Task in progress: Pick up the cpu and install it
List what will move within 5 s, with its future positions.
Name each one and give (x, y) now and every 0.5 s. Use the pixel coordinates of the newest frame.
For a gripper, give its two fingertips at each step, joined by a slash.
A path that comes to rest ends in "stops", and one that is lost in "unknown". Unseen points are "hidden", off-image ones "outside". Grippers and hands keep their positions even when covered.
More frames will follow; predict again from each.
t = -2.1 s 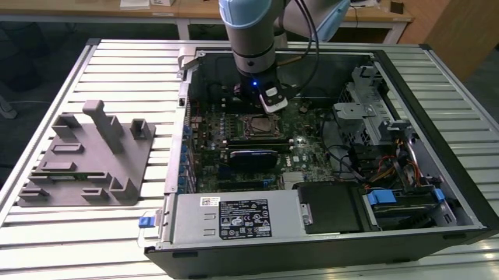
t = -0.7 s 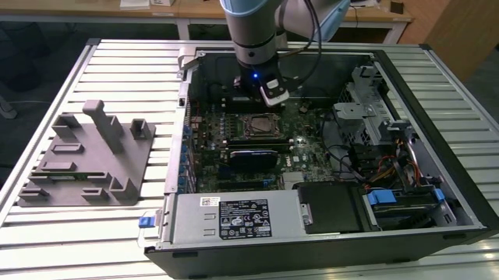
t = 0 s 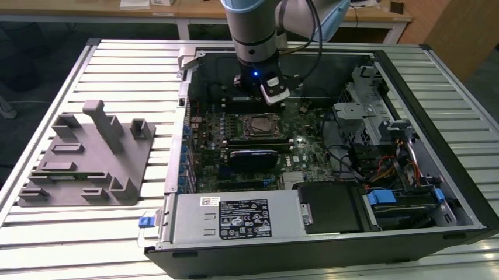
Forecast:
gripper: (265, 104)/(265, 104) (266, 106)/(265, 106) (264, 110)/(264, 110) (262, 113)/(261, 113) (262, 115)/(262, 115) (264, 118)/(264, 118) (264, 120)/(264, 120) (263, 122)/(263, 122) stops

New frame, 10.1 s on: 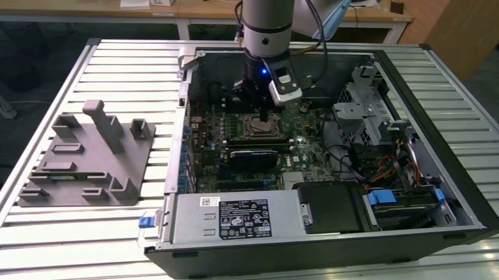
gripper: (263, 119)/(263, 119) (264, 122)/(263, 122) (264, 125)/(264, 125) (264, 127)/(264, 127) (264, 129)/(263, 129) (263, 130)/(263, 130) (262, 132)/(262, 132) (259, 133)/(259, 133) (256, 134)/(256, 134) (253, 135)/(253, 135) (251, 136)/(250, 136)

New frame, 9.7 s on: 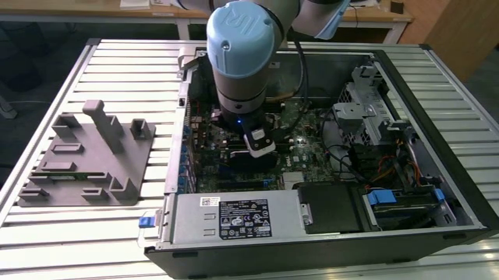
gripper: (243, 135)/(242, 135) (242, 136)/(242, 136) (242, 135)/(242, 135) (242, 131)/(242, 131) (243, 128)/(242, 128) (243, 126)/(243, 126) (243, 130)/(243, 130) (244, 127)/(244, 127) (246, 123)/(246, 123) (251, 122)/(251, 122) (257, 122)/(257, 122)

